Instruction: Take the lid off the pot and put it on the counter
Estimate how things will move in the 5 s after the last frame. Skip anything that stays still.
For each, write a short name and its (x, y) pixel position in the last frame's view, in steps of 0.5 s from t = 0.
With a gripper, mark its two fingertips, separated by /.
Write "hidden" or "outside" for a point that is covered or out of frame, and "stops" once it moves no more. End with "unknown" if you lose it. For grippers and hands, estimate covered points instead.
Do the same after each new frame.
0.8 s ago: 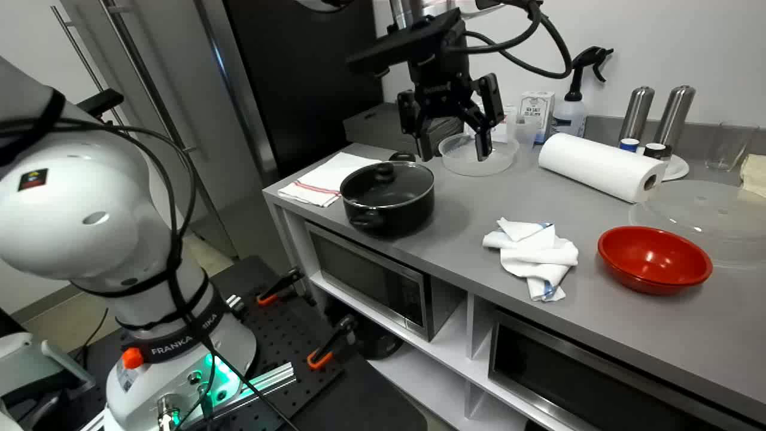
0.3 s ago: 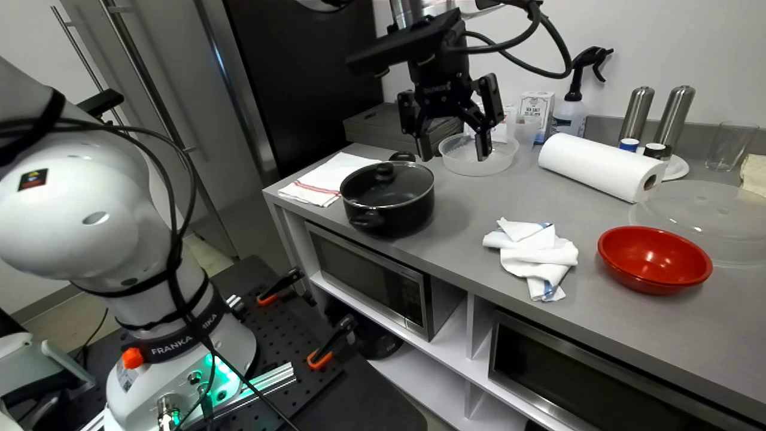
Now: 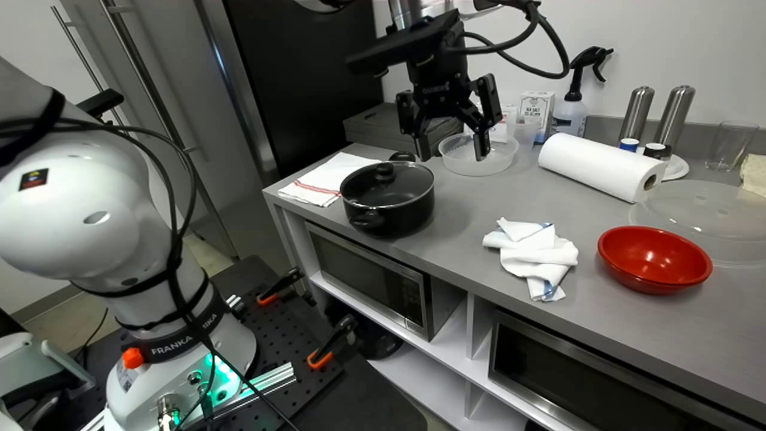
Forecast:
gripper: (482, 159)/(430, 161) (456, 149)/(408, 155) (422, 127)/(377, 136) (396, 134)/(356, 144) (393, 144)/(358, 153) (388, 154)/(355, 162) (396, 161)/(364, 168) (399, 167)/(372, 173) (396, 170)/(379, 174) (393, 169)/(376, 173) (384, 158)/(367, 163)

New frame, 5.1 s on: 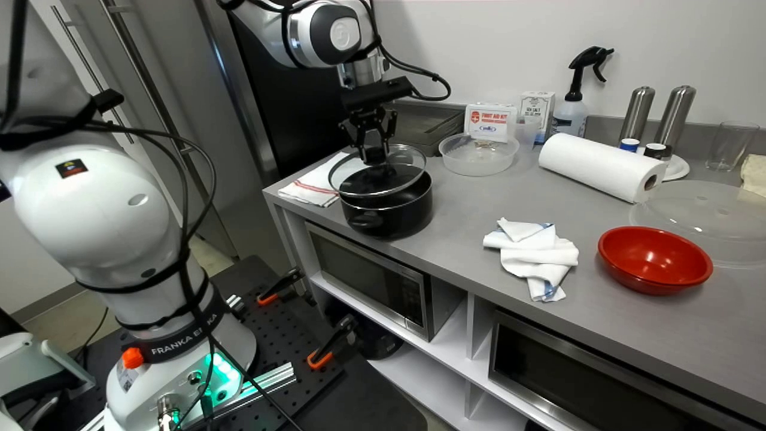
glass lid with black knob: (377, 169) (401, 162) (429, 149) (438, 146) (450, 152) (473, 152) (495, 159) (505, 172) (508, 183) (512, 191) (516, 196)
gripper: (385, 154)/(367, 160) (407, 148)/(388, 153) (441, 134)/(420, 136) (448, 130)/(426, 131) (457, 143)/(435, 143) (484, 139)/(463, 139) (507, 149)/(486, 147) (519, 169)/(500, 166) (520, 181)/(502, 178) (520, 180)/(501, 177) (526, 187)/(508, 184)

